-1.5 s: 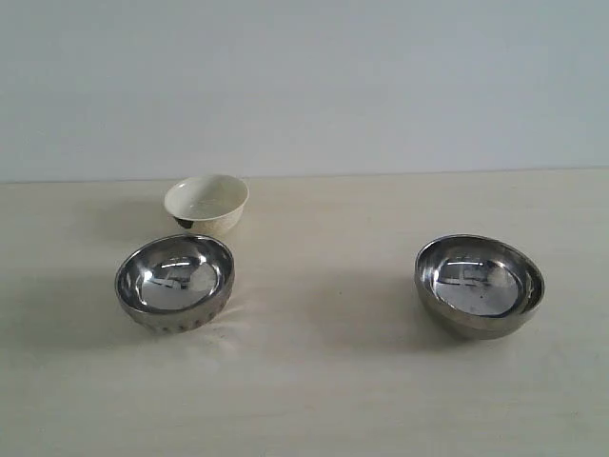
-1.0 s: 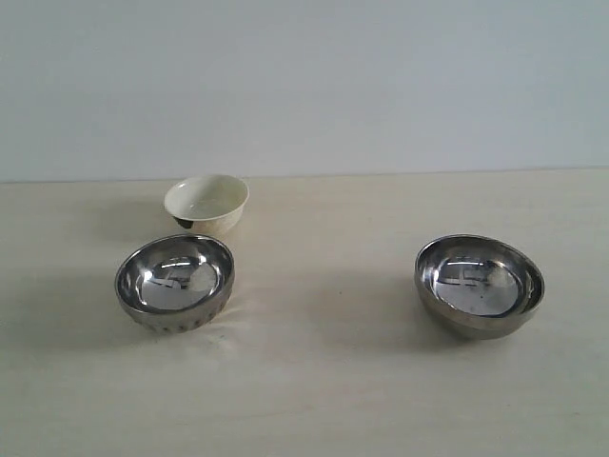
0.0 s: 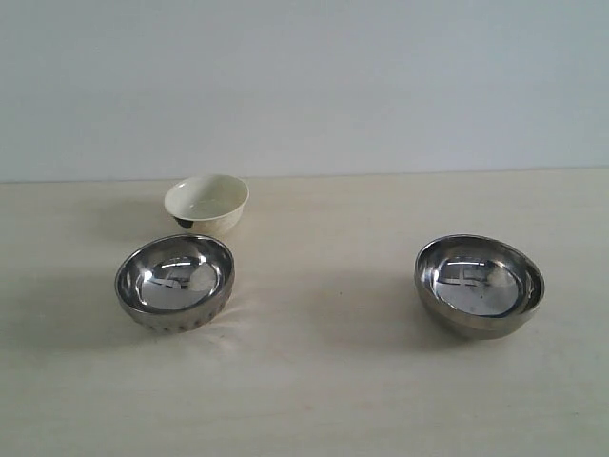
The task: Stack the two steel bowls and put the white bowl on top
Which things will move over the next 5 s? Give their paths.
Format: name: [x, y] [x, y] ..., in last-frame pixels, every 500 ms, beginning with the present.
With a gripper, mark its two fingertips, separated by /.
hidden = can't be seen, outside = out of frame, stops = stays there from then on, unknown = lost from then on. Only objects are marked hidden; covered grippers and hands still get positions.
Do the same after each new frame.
smooth steel bowl: [479, 287] [479, 287] [479, 287] [479, 287] [479, 287] [479, 287] [479, 285] [457, 271] [387, 256] [332, 274] [322, 297]
robot's right gripper: outside outside outside outside [544, 193]/[546, 193] [540, 230]/[599, 238] [527, 297]/[553, 301] [516, 291]/[517, 291] [446, 244]/[447, 244] [379, 276]/[380, 276] [374, 302]/[374, 302]

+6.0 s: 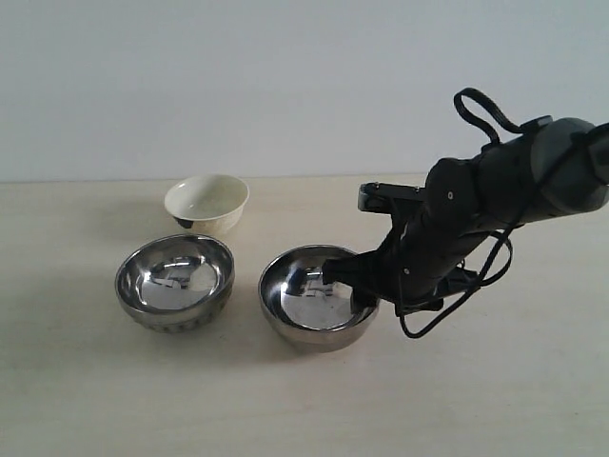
steel bowl with dimpled base: [175, 283] [175, 283] [175, 283] [175, 283] [175, 283] [172, 287] [167, 294] [153, 231] [229, 232] [292, 245] [314, 259]
robot's right gripper: [353, 308]/[394, 310] [359, 218]/[404, 219] [248, 217]/[294, 206] [200, 242]/[240, 227] [203, 262]/[241, 246] [205, 282]/[234, 269] [213, 279]/[215, 279] [199, 197]/[200, 197] [283, 209]/[284, 209] [356, 228]/[357, 228] [361, 246]/[362, 246]

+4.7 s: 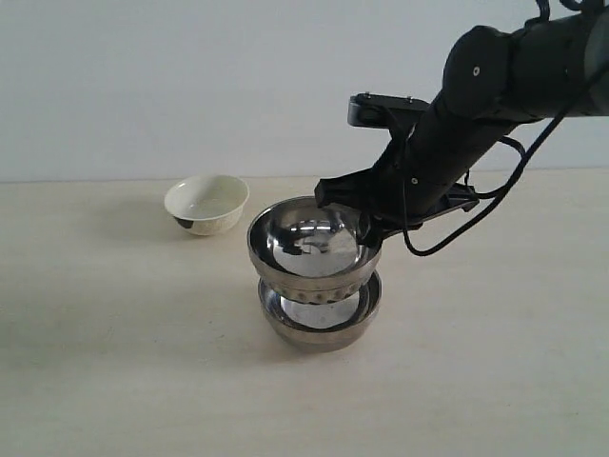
steel bowl with dimpled base: [314, 249] [314, 266] [313, 279] [312, 288] [312, 288] [312, 288] [312, 288] [312, 288] [313, 289] [316, 293] [318, 296]
robot's right gripper: [361, 237]/[362, 237] [359, 254]/[360, 254] [339, 255]/[366, 256] [344, 225]/[372, 225] [289, 161]/[316, 161] [219, 189]/[246, 196] [198, 201]/[222, 212] [199, 217]/[221, 229] [204, 217]/[225, 230] [212, 243]/[239, 246] [261, 190]/[288, 190]

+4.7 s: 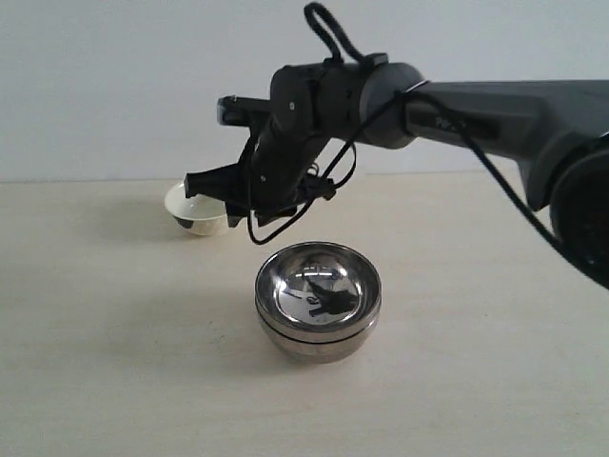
white bowl: [207, 205] [207, 205] [207, 205] [207, 205] [207, 205] hidden hidden hidden hidden [197, 202] [175, 194]
robot's right gripper: [231, 221]/[258, 221] [289, 169]/[315, 168] [284, 154]/[307, 151] [248, 203]/[272, 201] [155, 229]/[185, 227] [161, 193]/[189, 202] [163, 222]/[182, 239] [200, 202]/[218, 220] [207, 202]/[222, 222] [207, 212]/[222, 231] [212, 232]/[214, 233]

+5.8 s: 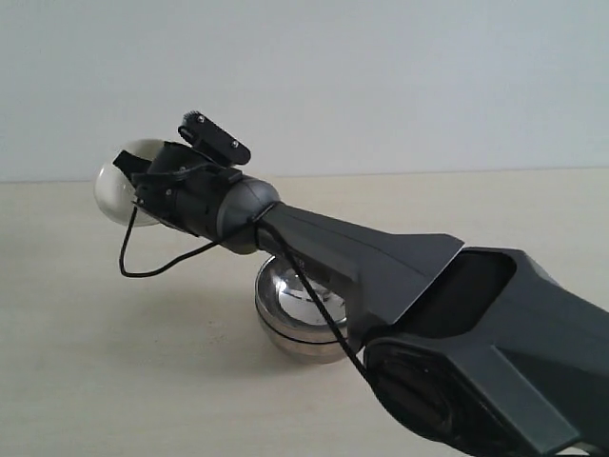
white bowl: [139, 183] [80, 137] [21, 91] [29, 75] [36, 59] [123, 43] [240, 34] [339, 134] [338, 209] [319, 241] [318, 258]
robot's right gripper: [181, 205]/[182, 205] [145, 127]/[145, 127] [94, 72]/[95, 72] [87, 26]/[88, 26] [100, 25]/[100, 25] outside [314, 8]/[315, 8] [393, 142]/[393, 142] [384, 201]/[385, 201] [349, 241]/[350, 241] [356, 254]/[357, 254]

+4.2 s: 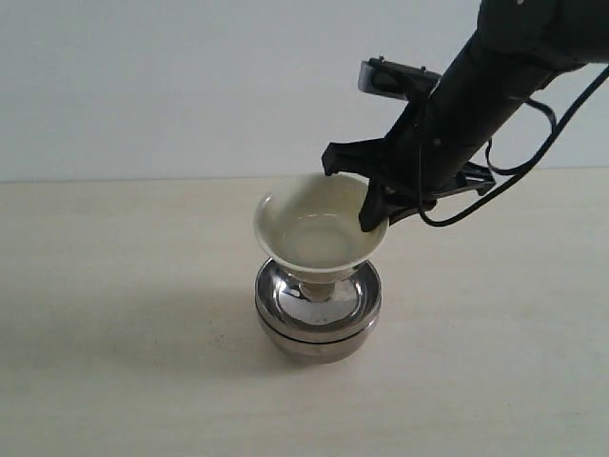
white bowl: [321, 229] [318, 248] [318, 265] [319, 268] [320, 268] [319, 271] [324, 287] [324, 287] [324, 287] [329, 284] [330, 285]
robot's right gripper: [363, 224]/[363, 224] [357, 246]/[358, 246] [356, 262]/[357, 262] [357, 263]/[358, 263] [359, 264]/[360, 264] [357, 265]/[360, 265] [341, 262]/[373, 266] [346, 264]/[377, 266] [356, 265]/[385, 265] [375, 265]/[375, 265] [360, 272]/[402, 269]

